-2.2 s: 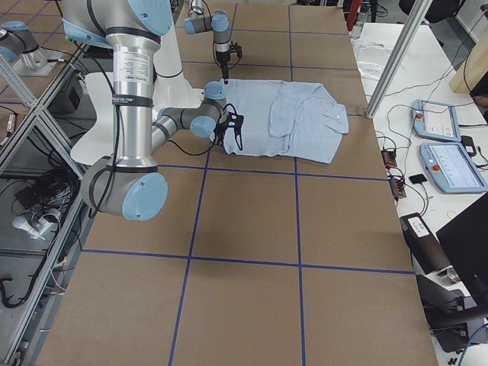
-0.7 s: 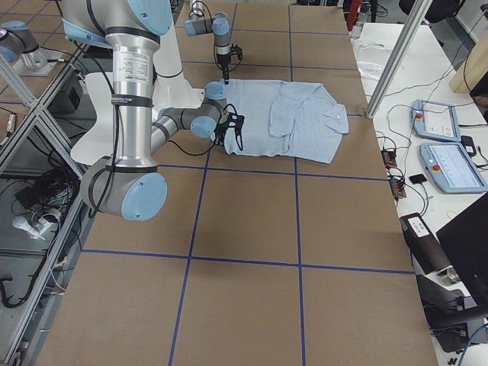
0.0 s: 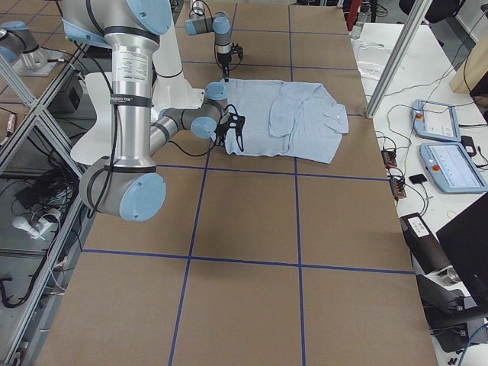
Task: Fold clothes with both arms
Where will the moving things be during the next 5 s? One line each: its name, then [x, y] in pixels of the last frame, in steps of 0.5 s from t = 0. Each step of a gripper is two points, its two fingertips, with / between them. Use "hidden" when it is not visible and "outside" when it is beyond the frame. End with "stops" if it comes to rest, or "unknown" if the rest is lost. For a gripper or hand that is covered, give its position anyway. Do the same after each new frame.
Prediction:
light blue shirt: [283, 120] [284, 120] [284, 120] [285, 120] [288, 120] [291, 119] [295, 119] [301, 118] [305, 117] stops
robot's left gripper: [226, 82]/[226, 82] [227, 81]/[227, 81] [231, 78]/[231, 78] [235, 75]/[235, 75] [238, 75]/[238, 75] [247, 70]/[247, 70] [258, 63]/[258, 63] [273, 57]/[274, 57] [290, 58]/[290, 58] [305, 62]/[305, 62] [318, 67]/[318, 67]
robot's right gripper: [223, 146]/[223, 146] [225, 145]/[225, 145] [228, 144]/[228, 144] [230, 144]/[230, 144] [235, 141]/[235, 141] [242, 134]/[242, 134] [261, 129]/[261, 129] [282, 121]/[282, 121] [302, 120]/[302, 120] [314, 124]/[314, 124] [323, 127]/[323, 127]

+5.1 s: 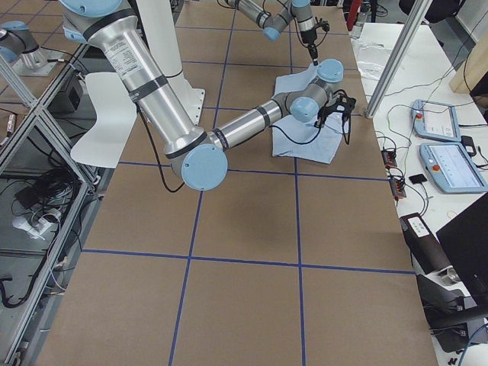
robot's right gripper: [324, 128]/[324, 128] [326, 137]/[326, 137] [327, 139]/[327, 139] [326, 137]/[326, 137] [328, 135]/[325, 142] [320, 129]/[314, 145] [294, 136]/[289, 151] [286, 142]/[281, 156] [284, 147]/[281, 156] [282, 150]/[281, 152] [274, 150]/[274, 150]

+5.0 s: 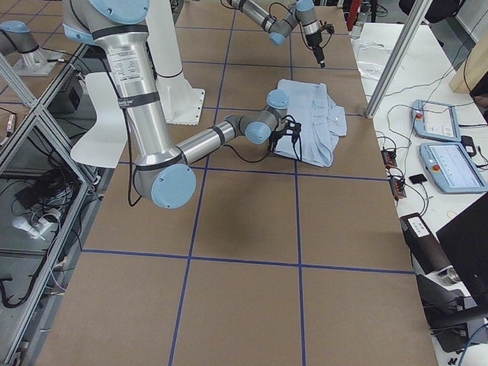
light blue shirt: [308, 123] [296, 129] [270, 137] [247, 142] [235, 141] stops
robot's left gripper: [319, 64]/[322, 68] [319, 64]/[322, 67] [318, 63]/[321, 66] [315, 61]/[318, 65] [313, 61]/[316, 64] [304, 63]/[306, 66] [277, 77]/[281, 78] [264, 88]/[268, 90] [261, 95]/[265, 97] [261, 98]/[265, 101] [262, 100]/[265, 102]
robot's right gripper: [275, 150]/[275, 150] [256, 152]/[256, 152] [222, 151]/[222, 151] [185, 138]/[185, 138] [177, 127]/[177, 129] [197, 108]/[197, 124] [227, 96]/[226, 115] [238, 93]/[237, 112] stops

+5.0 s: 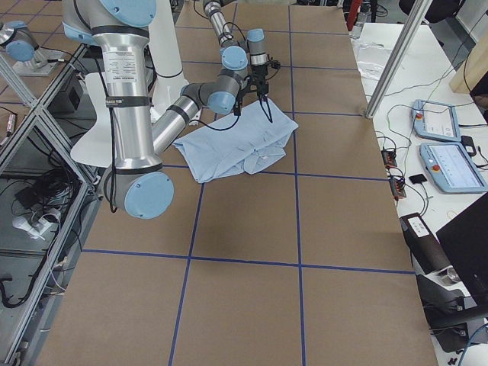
light blue shirt: [236, 142] [244, 135] [252, 128] [265, 123] [276, 120] stops
robot's left gripper: [262, 100]/[265, 102] [265, 100]/[265, 100] [285, 88]/[285, 88] [308, 89]/[308, 89] [322, 92]/[322, 92] [328, 92]/[328, 92] [329, 92]/[329, 92] [327, 85]/[331, 87] [310, 69]/[315, 71] [296, 58]/[300, 59] [292, 54]/[296, 56]
robot's right gripper: [240, 94]/[239, 113] [241, 94]/[240, 113] [244, 93]/[243, 113] [247, 93]/[245, 112] [248, 93]/[246, 112] [250, 93]/[248, 113] [252, 93]/[251, 112] [255, 93]/[254, 112] [252, 97]/[252, 114] [246, 101]/[249, 114] [244, 116]/[249, 126]

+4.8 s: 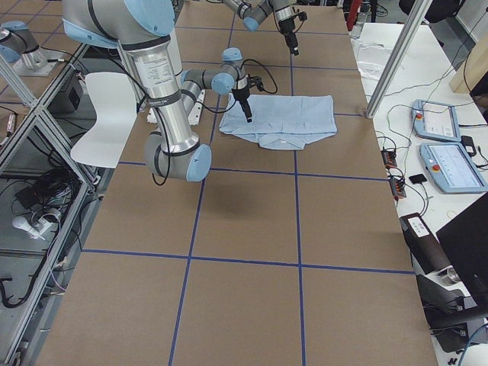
robot's right gripper: [245, 111]/[250, 122] [243, 120]/[249, 129] [242, 123]/[247, 132] [240, 125]/[246, 134] [239, 127]/[245, 135] [241, 127]/[247, 136] [243, 130]/[249, 138] [245, 134]/[252, 143] [246, 144]/[253, 153] [253, 133]/[260, 143] [265, 118]/[273, 128]

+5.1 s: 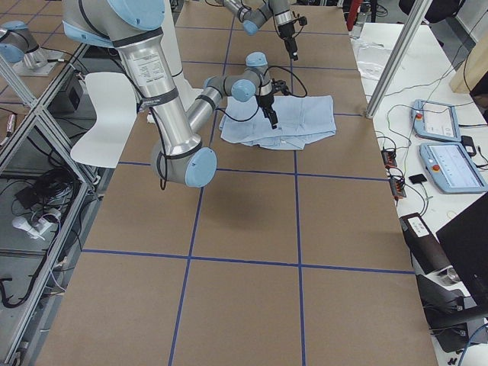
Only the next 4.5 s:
robot's left gripper: [292, 59]/[295, 61] [293, 59]/[296, 60] [294, 58]/[297, 59] [294, 58]/[297, 59] [294, 57]/[297, 58] [294, 58]/[297, 58] [294, 58]/[298, 59] [294, 58]/[297, 59] [277, 69]/[281, 69] [250, 81]/[255, 82]
robot's right gripper: [268, 119]/[275, 129] [272, 125]/[279, 135] [274, 124]/[282, 134] [274, 130]/[281, 140] [275, 133]/[282, 143] [279, 139]/[287, 149] [286, 149]/[296, 159] [293, 134]/[302, 146] [280, 123]/[288, 137] [268, 120]/[272, 136]

